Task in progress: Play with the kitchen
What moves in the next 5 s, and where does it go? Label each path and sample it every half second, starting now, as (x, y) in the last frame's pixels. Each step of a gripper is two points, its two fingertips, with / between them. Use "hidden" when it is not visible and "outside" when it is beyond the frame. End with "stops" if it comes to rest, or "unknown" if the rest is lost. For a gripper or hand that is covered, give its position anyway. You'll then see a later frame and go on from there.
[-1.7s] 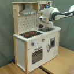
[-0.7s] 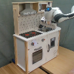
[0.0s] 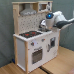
gripper: (46, 29)/(52, 31) (48, 30)/(55, 32) (50, 31)/(57, 33) (50, 34)/(57, 35) (49, 37)/(56, 38) (47, 41)/(54, 41) (45, 43)/(52, 43) (44, 44)/(50, 44) (43, 46)/(49, 45) (43, 46)/(49, 46) (43, 46)/(48, 46)

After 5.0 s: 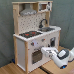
gripper: (43, 46)/(48, 46) (42, 46)/(47, 46) (42, 45)/(46, 45) (40, 44)/(44, 45) (39, 45)/(43, 44) (38, 45)/(42, 44) (36, 45)/(40, 43) (35, 44)/(39, 42) (33, 45)/(37, 42) (33, 44)/(35, 43) (34, 44)/(34, 44)

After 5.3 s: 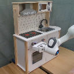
gripper: (34, 44)/(34, 44) (32, 45)/(36, 43) (31, 45)/(35, 43) (31, 45)/(35, 43) (31, 45)/(35, 43) (33, 44)/(33, 44) stops

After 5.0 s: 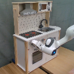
gripper: (33, 44)/(33, 44) (31, 43)/(34, 46) (31, 46)/(34, 50) (33, 46)/(36, 49) (36, 46)/(39, 49) (39, 46)/(41, 48) (40, 43)/(43, 46) (41, 41)/(44, 44) (43, 40)/(45, 43) (44, 40)/(46, 43) (45, 39)/(48, 42)

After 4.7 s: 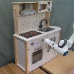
gripper: (44, 40)/(47, 43) (45, 39)/(48, 41) (45, 38)/(47, 40) (44, 39)/(46, 41) (42, 38)/(45, 41) (42, 39)/(44, 41) (43, 40)/(43, 40) stops

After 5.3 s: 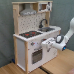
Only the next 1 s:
gripper: (43, 40)/(43, 40) (42, 41)/(44, 39) (41, 41)/(45, 39)

